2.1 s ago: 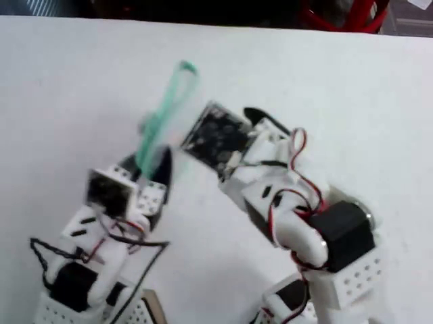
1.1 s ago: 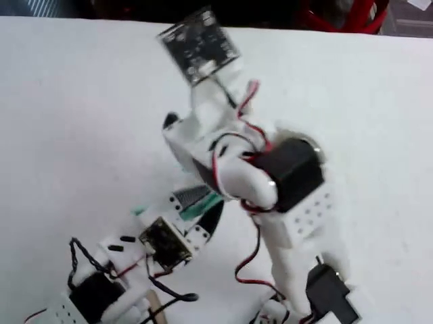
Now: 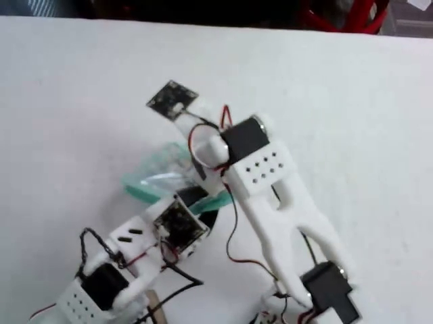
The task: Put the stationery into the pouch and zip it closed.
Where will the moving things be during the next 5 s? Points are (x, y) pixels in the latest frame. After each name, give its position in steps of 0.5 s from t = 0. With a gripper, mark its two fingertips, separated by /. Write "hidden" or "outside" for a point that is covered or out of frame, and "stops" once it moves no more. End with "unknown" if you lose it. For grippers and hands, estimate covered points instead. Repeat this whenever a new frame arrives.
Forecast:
clear zip pouch with teal trim: (185, 180) (189, 166) (190, 151) (190, 150) (183, 144) (173, 136) stops
left gripper: (212, 188)/(221, 202) (203, 171)/(208, 184) (179, 160)/(193, 165) (179, 160)/(193, 165) (170, 156)/(184, 158) (158, 150)/(173, 148) (158, 150)/(173, 148) (158, 150)/(173, 148) (158, 150)/(173, 148) (163, 149)/(192, 154) (165, 146)/(195, 152)
right gripper: (197, 166)/(204, 161) (216, 140)/(223, 136) (216, 90)/(223, 87) (263, 53)/(270, 52) (249, 92)/(266, 83) (212, 143)/(249, 115) (195, 146)/(241, 111) (189, 136)/(227, 108) (190, 134)/(209, 119) (193, 134)/(206, 125) (205, 119)/(217, 112)

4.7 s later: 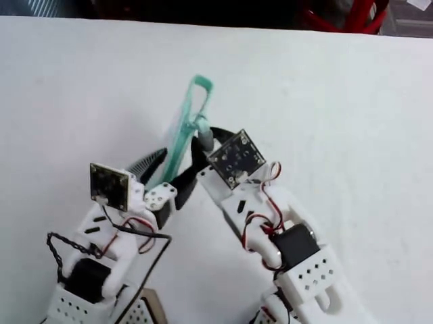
clear zip pouch with teal trim: (177, 138) (175, 135) (175, 133) (177, 132) (175, 129) (173, 122) (158, 93) (174, 107) (191, 129) (194, 145) (194, 160)
left gripper: (167, 148)/(205, 159) (163, 145)/(188, 148) (161, 144)/(177, 142) (161, 145)/(177, 143) (160, 141)/(176, 139) (158, 134)/(175, 132) (149, 90)/(163, 91) (185, 94)/(197, 98) (222, 120)/(230, 128) (236, 153)/(248, 167) (215, 114)/(231, 128)
right gripper: (194, 135)/(207, 127) (212, 108)/(224, 102) (229, 82)/(240, 77) (244, 57)/(254, 53) (254, 75)/(280, 65) (261, 110)/(308, 90) (263, 158)/(300, 125) (287, 164)/(306, 148) (306, 161)/(312, 160) (309, 163)/(316, 161) (315, 164)/(321, 163)

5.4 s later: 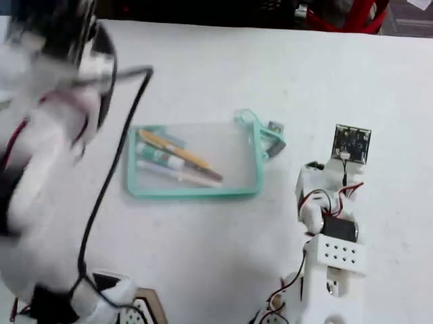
left gripper: (87, 15)/(99, 20) (47, 114)/(56, 115) (48, 152)/(54, 152) (97, 147)/(104, 147) (124, 178)/(131, 179) (126, 205)/(133, 207) (126, 214)/(133, 216) stops
right gripper: (310, 163)/(316, 162) (304, 154)/(310, 154) (311, 170)/(317, 170) (309, 170)/(316, 169) (294, 160)/(300, 160) (286, 202)/(292, 201) (281, 222)/(288, 221) stops

